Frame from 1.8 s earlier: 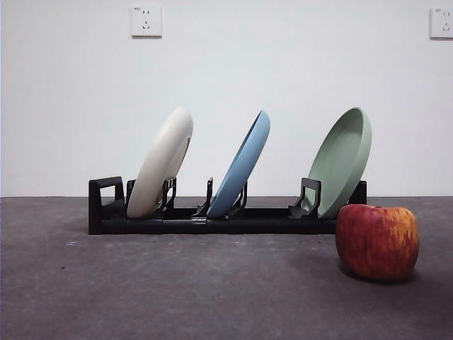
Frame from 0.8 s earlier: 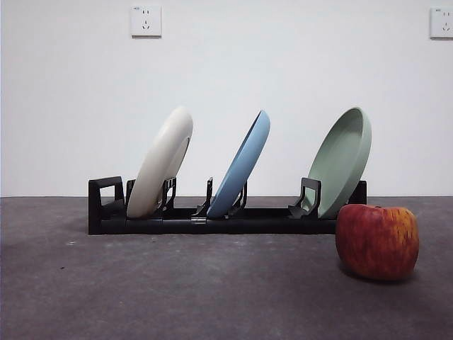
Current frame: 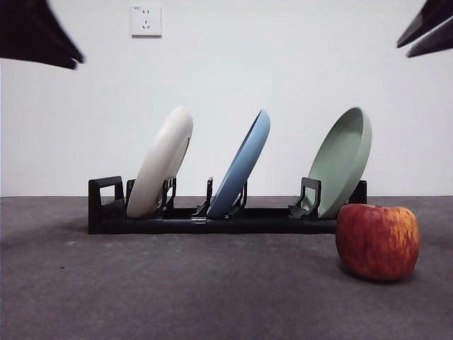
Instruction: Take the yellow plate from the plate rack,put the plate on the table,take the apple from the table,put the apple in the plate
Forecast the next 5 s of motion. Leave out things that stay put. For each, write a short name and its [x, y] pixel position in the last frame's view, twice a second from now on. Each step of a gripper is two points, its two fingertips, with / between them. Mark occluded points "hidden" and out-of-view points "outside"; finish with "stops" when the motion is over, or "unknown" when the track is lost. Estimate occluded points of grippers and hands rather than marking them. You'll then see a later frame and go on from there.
pale yellow plate: [161, 162] [161, 162] [161, 162] [161, 163] [156, 127] [117, 55] [131, 132] [176, 251] [181, 259] stops
left gripper: [75, 68]/[84, 61] [128, 94]/[145, 83] [162, 117]/[184, 106] [169, 123]/[186, 120] [179, 80]/[189, 83] outside outside [231, 274]/[240, 258] [234, 128]/[278, 115] outside outside
right gripper: [397, 47]/[407, 56] [392, 47]/[411, 65] [389, 47]/[414, 71] [391, 49]/[416, 72] [392, 50]/[418, 73] [392, 50]/[418, 73] [392, 50]/[418, 73] [392, 50]/[418, 73] [379, 39]/[432, 71] [333, 128]/[396, 140] [332, 217]/[394, 208]

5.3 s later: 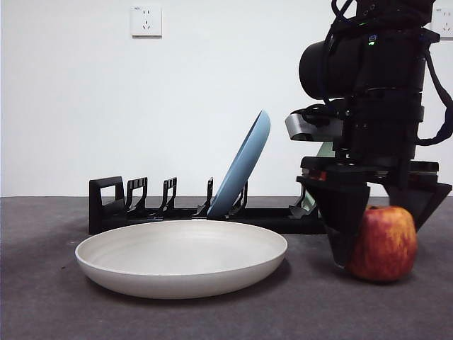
red apple: [377, 243] [311, 206] [225, 155] [185, 230] stops
left gripper: outside outside outside outside outside outside outside [128, 9]/[134, 4] [82, 21]/[87, 15] [19, 37]/[23, 30] [1, 57]/[2, 50]
right gripper: [341, 266]/[401, 245] [276, 225]/[335, 210] [189, 170]/[250, 163] [148, 249]/[215, 231] [151, 254]/[217, 236] [153, 232]/[222, 224] [191, 117]/[251, 129] [319, 33]/[338, 37] [389, 9]/[395, 11] [431, 6]/[436, 8] [442, 76]/[446, 83]

